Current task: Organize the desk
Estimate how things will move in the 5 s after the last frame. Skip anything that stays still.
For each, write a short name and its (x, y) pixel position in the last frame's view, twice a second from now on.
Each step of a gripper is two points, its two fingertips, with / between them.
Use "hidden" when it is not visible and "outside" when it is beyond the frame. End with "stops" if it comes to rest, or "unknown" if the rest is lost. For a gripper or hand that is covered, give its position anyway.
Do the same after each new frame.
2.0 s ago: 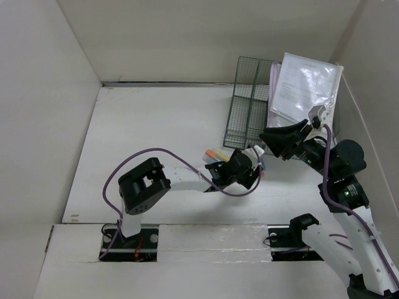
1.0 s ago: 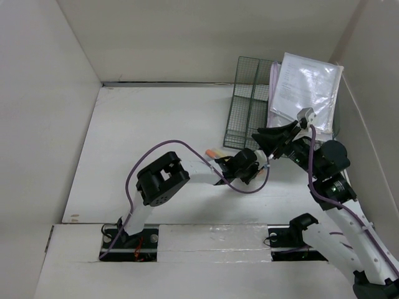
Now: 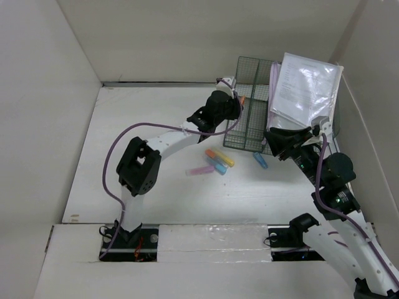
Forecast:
small orange correction tape: (241, 103) (236, 125) (239, 126) (240, 126) (240, 126) (240, 126) (240, 126) (240, 126) hidden (240, 126) (241, 126)
robot's left gripper: (238, 107)/(242, 107) (235, 106)/(248, 106) (248, 154)/(260, 157) (252, 159)/(265, 159) (253, 160)/(266, 160) (254, 158)/(264, 158) (241, 161)/(250, 162) (240, 164)/(243, 165) (231, 140)/(235, 140) (241, 109)/(245, 109) (235, 108)/(246, 108)

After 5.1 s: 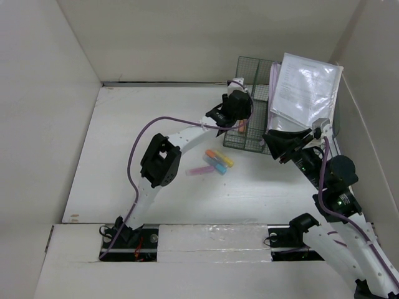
pink highlighter: (200, 171) (200, 171) (200, 171) (200, 169) (200, 167) (196, 165) (202, 152) (226, 129) (246, 121) hidden hidden
robot's left gripper: (236, 109)/(247, 109) (207, 134)/(212, 132) (192, 175)/(201, 172) (195, 170)/(204, 167) (193, 164)/(200, 162) (193, 162)/(197, 161) (199, 148)/(203, 147) (227, 121)/(231, 121) (244, 115)/(248, 115) (257, 113)/(261, 113) (258, 114)/(262, 115)
robot's right gripper: (263, 133)/(268, 129) (264, 132)/(266, 131) (258, 134)/(263, 131) (257, 134)/(261, 131) (256, 134)/(260, 131) (257, 134)/(261, 131) (257, 134)/(262, 131) (260, 133)/(265, 130) stops

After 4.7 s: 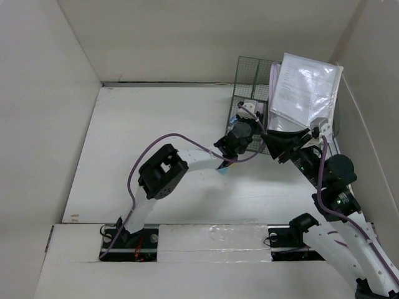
pink highlighter: hidden hidden hidden hidden (259, 129) (260, 130) (260, 133) (260, 137) stops
robot's left gripper: (258, 113)/(262, 114) (257, 114)/(260, 115) (258, 118)/(262, 118) (252, 120)/(263, 122) (255, 107)/(258, 107) (261, 125)/(262, 125) (262, 135)/(263, 135) (260, 136)/(261, 137) (232, 125)/(242, 125) (212, 159)/(221, 158) (211, 165)/(220, 163)

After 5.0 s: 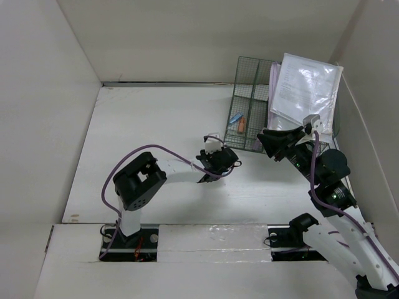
blue highlighter: hidden hidden hidden hidden (206, 165) (206, 165) (207, 161) (226, 135) (248, 125) (257, 122) (258, 122)
robot's left gripper: (212, 165)/(220, 164) (212, 167)/(220, 167) (205, 169)/(213, 168) (205, 159)/(213, 159) (203, 154)/(208, 154) (202, 158)/(208, 158) (204, 157)/(206, 157) (229, 120)/(232, 120) (253, 119)/(256, 119) (265, 107)/(267, 108) (264, 112)/(266, 113)

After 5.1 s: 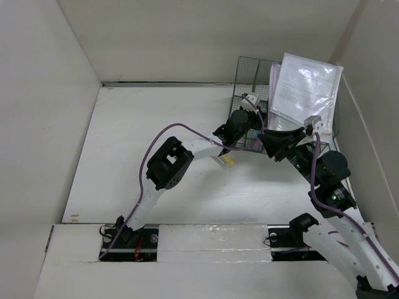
orange-capped highlighter: (218, 159) (218, 159) (218, 159) (218, 159) (218, 159) hidden hidden hidden hidden (245, 124) (256, 124)
robot's left gripper: (264, 113)/(266, 113) (259, 118)/(264, 120) (257, 112)/(262, 114) (241, 120)/(246, 121) (222, 149)/(226, 148) (218, 160)/(224, 160) (216, 160)/(223, 159) (216, 160)/(218, 159) (219, 143)/(222, 143) (247, 127)/(249, 128) (258, 128)/(260, 129)

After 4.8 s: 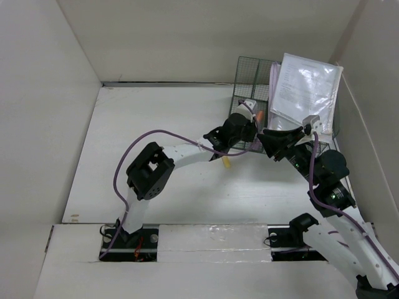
orange-capped highlighter: (256, 125) (257, 124) (258, 123) (257, 123) (255, 128) (256, 131) (255, 132) (253, 133) (252, 135) (250, 139) (249, 141)
robot's left gripper: (255, 128)/(257, 129) (256, 126)/(258, 127) (257, 127)/(259, 128) (254, 127)/(257, 128) (252, 128)/(256, 130) (252, 129)/(256, 131) (248, 130)/(251, 132) (245, 129)/(248, 131) (245, 128)/(249, 130) (244, 135)/(247, 137) (249, 132)/(252, 134)
robot's right gripper: (258, 133)/(262, 130) (258, 133)/(262, 130) (256, 133)/(261, 130) (256, 132)/(261, 129) (256, 132)/(261, 129) (256, 132)/(261, 129) (256, 132)/(261, 129) (256, 132)/(260, 129) (257, 132)/(261, 129) (270, 133)/(275, 130) (273, 132)/(278, 129)

